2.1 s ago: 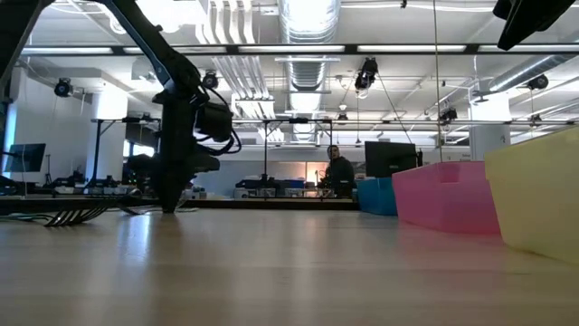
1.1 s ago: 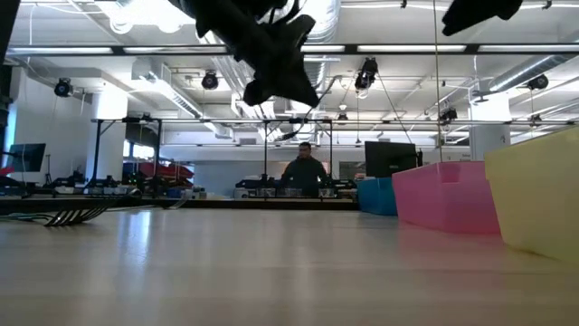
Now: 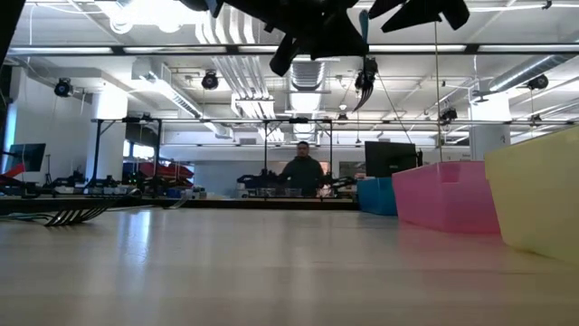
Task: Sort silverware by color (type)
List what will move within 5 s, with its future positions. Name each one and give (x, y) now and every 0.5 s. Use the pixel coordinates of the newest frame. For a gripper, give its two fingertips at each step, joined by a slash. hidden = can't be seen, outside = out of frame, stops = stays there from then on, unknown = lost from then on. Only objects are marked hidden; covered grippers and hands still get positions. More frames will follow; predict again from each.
robot's left gripper: (363, 50)/(363, 50) (364, 48)/(364, 48) (364, 48)/(364, 48) (347, 74)/(347, 74) (281, 110)/(281, 110) (229, 123)/(229, 123) (109, 119)/(108, 119) (97, 157)/(98, 160) (143, 180)/(152, 183) (150, 200)/(155, 203) (152, 208)/(156, 210)
robot's right gripper: (370, 19)/(381, 30) (358, 36)/(371, 44) (359, 38)/(360, 39) (377, 28)/(377, 28) outside outside outside outside outside/(501, 2) outside/(506, 1) outside/(502, 2)

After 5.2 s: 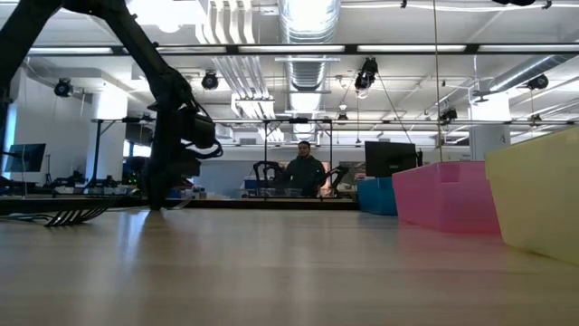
metal fork: (152, 207) (166, 186) (245, 118) (311, 63) (335, 49) (340, 46) (342, 42) (344, 39) (351, 30) hidden hidden
robot's left gripper: (149, 214)/(150, 215) (173, 188)/(173, 188) (258, 120)/(258, 120) (316, 43)/(316, 43) (332, 40)/(332, 40) (337, 25)/(337, 25) (338, 22)/(338, 22) (338, 20)/(338, 20) (340, 9)/(340, 7) (336, 17)/(339, 5) (259, 105)/(260, 97)
robot's right gripper: outside/(502, 1) outside outside/(414, 6) outside (341, 12)/(360, 23) (331, 39)/(350, 47) (337, 45)/(342, 47) (340, 46)/(340, 46) (345, 27)/(345, 27) outside outside

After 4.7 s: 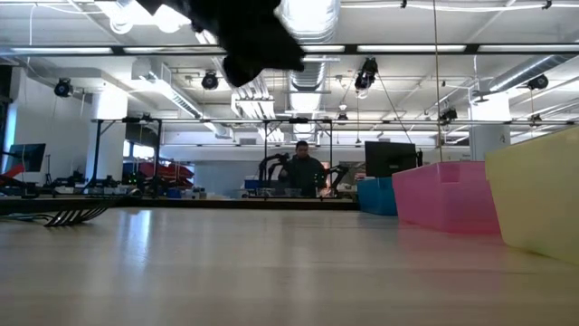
metal fork: (52, 216) (52, 216) (52, 216) (52, 216) (52, 216) (52, 216) (54, 216) (56, 216) (57, 216) (58, 216) (102, 200)
robot's left gripper: (300, 65)/(302, 55) (248, 108)/(248, 100) (154, 92)/(152, 84) (65, 112)/(59, 109) (23, 174)/(9, 176) (30, 203)/(15, 206) (39, 211)/(26, 214) (57, 204)/(43, 208) (61, 220)/(47, 224) (39, 232)/(36, 233) (107, 206)/(107, 206)

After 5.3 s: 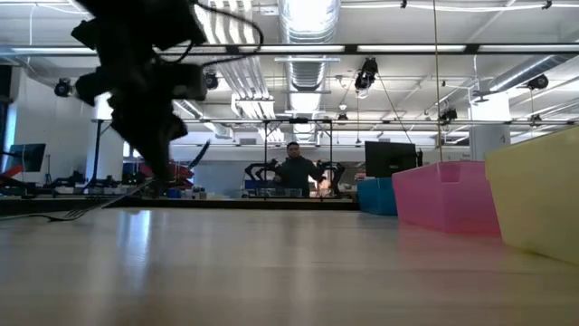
metal fork: (147, 183) (254, 78) (298, 23) (329, 37) (324, 34) (316, 28) (328, 21) (325, 14) hidden hidden hidden
robot's left gripper: (163, 178)/(163, 178) (282, 21)/(282, 21) (278, 6)/(278, 6) (331, 19)/(331, 19) (319, 1)/(319, 1) outside outside outside outside outside outside
robot's right gripper: outside outside outside (345, 9)/(356, 16) (335, 20)/(349, 25) (329, 23)/(349, 30) (324, 2)/(344, 11) outside (325, 6)/(340, 13) (334, 8)/(335, 8) outside

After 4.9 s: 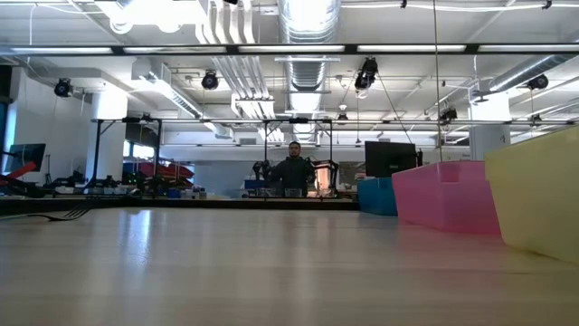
metal fork: (33, 216) (33, 216) (33, 216) (33, 216) (33, 216) (45, 204) (77, 174) (109, 145) (202, 85) (310, 17) hidden
robot's left gripper: outside outside outside (126, 53)/(119, 45) (8, 184)/(7, 188) (5, 210)/(8, 212) (5, 230)/(9, 231) (87, 175)/(87, 175) outside outside outside

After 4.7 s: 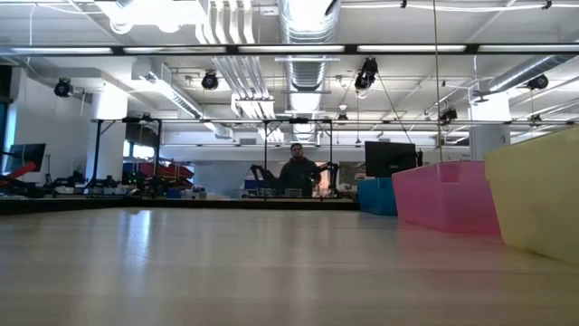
robot's left gripper: outside outside outside outside outside (230, 4)/(230, 2) outside outside outside outside outside

